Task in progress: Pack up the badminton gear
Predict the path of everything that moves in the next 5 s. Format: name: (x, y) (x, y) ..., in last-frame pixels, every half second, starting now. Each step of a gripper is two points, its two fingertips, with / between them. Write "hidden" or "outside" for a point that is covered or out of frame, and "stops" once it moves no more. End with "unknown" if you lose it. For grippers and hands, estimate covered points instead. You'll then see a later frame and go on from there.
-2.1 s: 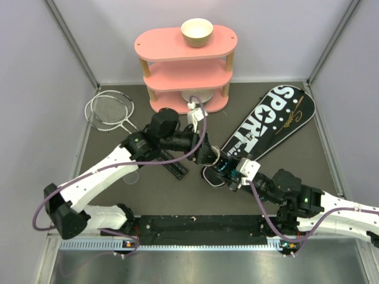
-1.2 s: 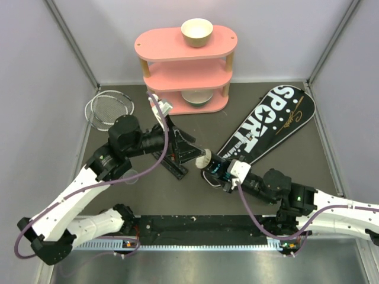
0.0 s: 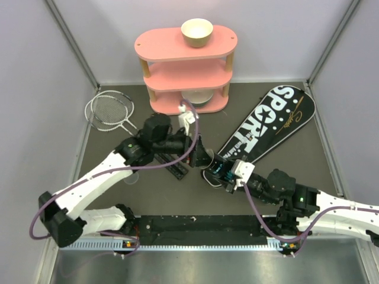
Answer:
black shuttlecock tube: (240, 180) (237, 179) (237, 179) (239, 179) (239, 179) (236, 181) (233, 184) (233, 185) (234, 185) (236, 186) (235, 189)
white feather shuttlecock: (207, 158) (203, 156) (205, 154) (207, 153) (206, 154) (201, 157) (196, 162) (196, 164) hidden hidden hidden
clear round tube lid: (131, 177) (131, 177) (131, 177) (131, 177) (133, 174) (143, 163) (178, 143) (195, 160) (196, 165) (197, 171) (195, 183)
robot's left gripper: (205, 156)/(215, 162) (160, 142)/(176, 143) (129, 180)/(144, 166) (132, 175)/(139, 166) (136, 172)/(137, 170) (149, 154)/(149, 154) (183, 147)/(183, 147) (197, 164)/(197, 164) (199, 170)/(199, 170) (201, 177)/(201, 177) (201, 189)/(201, 189)
robot's right gripper: (214, 175)/(223, 159) (213, 173)/(223, 157) (215, 172)/(225, 157) (216, 172)/(226, 157) (216, 172)/(226, 157) (212, 175)/(221, 160) (210, 179)/(217, 163) (210, 181)/(217, 164) (210, 180)/(218, 164) (211, 185)/(216, 168) (210, 194)/(213, 175)

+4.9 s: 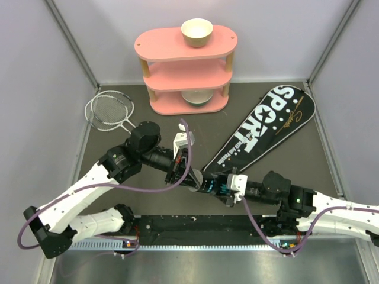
black shuttlecock tube: (235, 188) (236, 192) (236, 193) (237, 191) (236, 186) (237, 184) (238, 182) (265, 179) (294, 176) (297, 176) (297, 177)
clear round tube lid: (195, 180) (195, 190) (194, 192) (198, 190) (201, 185) (203, 171) (204, 160) (235, 183) (268, 207) stops
robot's left gripper: (200, 187)/(200, 187) (202, 196)/(202, 196) (203, 197)/(203, 198) (205, 194)/(203, 198) (210, 191)/(206, 198) (207, 161)/(210, 178) (186, 140)/(198, 152) (184, 148)/(197, 155) (167, 155)/(180, 167) (165, 162)/(177, 175) (171, 163)/(183, 173)
robot's right gripper: (210, 192)/(213, 174) (210, 199)/(212, 180) (210, 200)/(211, 181) (207, 197)/(209, 178) (207, 193)/(211, 174) (213, 184)/(221, 166) (213, 179)/(221, 163) (264, 129)/(281, 130) (305, 148)/(319, 154) (308, 159)/(322, 165) (307, 139)/(327, 148)

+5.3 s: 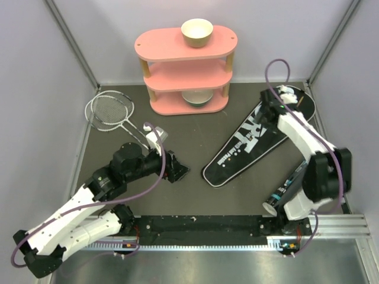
black SPORT racket bag: (264, 131) (263, 131) (263, 131) (266, 133) (261, 139) (252, 143) (247, 144) (241, 145) (235, 146) (237, 147) (242, 150)
robot's left gripper: (178, 160)/(190, 168) (180, 160)/(192, 167) (183, 162)/(195, 168) (182, 162)/(194, 169) (193, 162)/(204, 166) (223, 154)/(233, 152) (236, 148)/(239, 148) (237, 148)/(237, 148) (237, 145)/(237, 145) (237, 146)/(237, 146) (236, 146)/(241, 147)
robot's right gripper: (262, 124)/(280, 132) (246, 125)/(261, 131) (242, 122)/(258, 127) (246, 126)/(252, 128) (251, 128)/(251, 128) (251, 134)/(252, 134) (247, 134)/(247, 134) (247, 135)/(252, 137) (240, 125)/(250, 127) (245, 122)/(246, 122) (258, 130)/(258, 130)

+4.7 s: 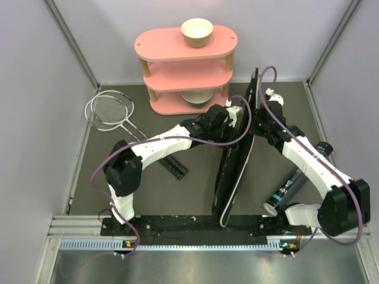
black SPORT racket bag: (239, 149) (245, 150) (247, 150) (247, 150) (247, 151) (248, 151) (247, 151) (249, 147) (253, 135) (259, 127) (264, 121)
white badminton racket: (137, 130) (137, 130) (137, 130) (137, 130) (137, 130) (137, 129) (128, 115) (149, 96) (196, 111) (211, 119) (223, 127)
robot's left gripper: (237, 148)/(237, 148) (225, 140)/(236, 143) (144, 132)/(161, 126) (135, 136)/(144, 127) (139, 137)/(144, 130) (142, 134)/(143, 132) (137, 128)/(137, 128) (149, 119)/(149, 119) (180, 132)/(180, 132) (190, 136)/(190, 136) (196, 141)/(196, 141)
robot's right gripper: (251, 126)/(252, 126) (260, 131)/(261, 131) (262, 129)/(263, 129) (261, 128)/(262, 128) (262, 129)/(263, 130) (262, 129)/(263, 129) (263, 129)/(263, 129) (264, 123)/(265, 123) (270, 111)/(271, 112) (281, 105)/(281, 105) (284, 102)/(285, 103)

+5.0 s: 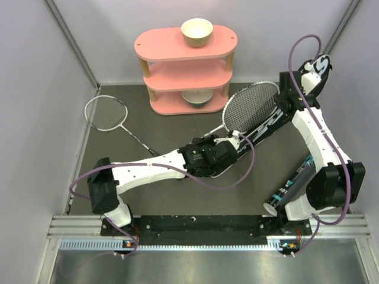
black SPORT racket bag: (265, 120) (255, 130) (247, 138) (246, 138) (242, 141) (239, 145) (240, 144) (241, 143) (244, 141) (242, 141) (238, 146)
white badminton racket: (223, 126) (229, 133) (235, 137) (241, 133) (237, 136) (235, 144) (235, 144) (236, 142) (239, 138) (240, 140) (238, 146)
robot's left gripper: (195, 140)/(195, 140) (203, 144)/(203, 144) (214, 148)/(214, 148) (226, 140)/(226, 140) (232, 145)/(233, 147) (227, 149)/(231, 152) (227, 162)/(231, 165) (226, 166)/(227, 167) (233, 154)/(233, 154) (238, 150)/(238, 150) (229, 140)/(239, 144)
robot's right gripper: (284, 102)/(285, 103) (273, 113)/(274, 114) (259, 120)/(259, 121) (254, 121)/(254, 121) (253, 122)/(253, 123) (252, 124)/(252, 124) (251, 124)/(252, 124) (251, 124)/(252, 124) (251, 123)/(251, 123) (253, 123)/(253, 123) (251, 127)/(251, 127)

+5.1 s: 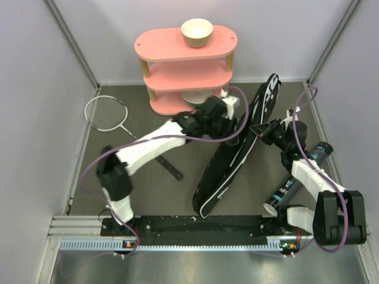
black SPORT racket bag: (238, 147) (240, 149) (240, 150) (240, 150) (241, 150) (241, 150) (244, 149) (245, 147) (250, 142) (255, 139) (256, 135)
white badminton racket: (131, 134) (131, 134) (131, 134) (131, 134) (131, 135) (129, 136) (129, 121) (149, 97) (197, 105) (206, 126) (213, 136)
robot's left gripper: (227, 138)/(238, 142) (159, 135)/(171, 133) (129, 146)/(139, 137) (131, 141)/(138, 133) (134, 142)/(136, 140) (131, 140)/(131, 140) (128, 126)/(128, 126) (140, 108)/(140, 108) (193, 128)/(193, 128) (197, 140)/(197, 140) (202, 147)/(202, 147)
robot's right gripper: (251, 127)/(251, 127) (254, 127)/(255, 128) (255, 128)/(256, 129) (255, 129)/(256, 129) (255, 129)/(256, 129) (256, 129)/(257, 129) (258, 126)/(258, 127) (259, 125)/(259, 125) (268, 122)/(268, 122) (271, 120)/(272, 120) (273, 117)/(274, 118)

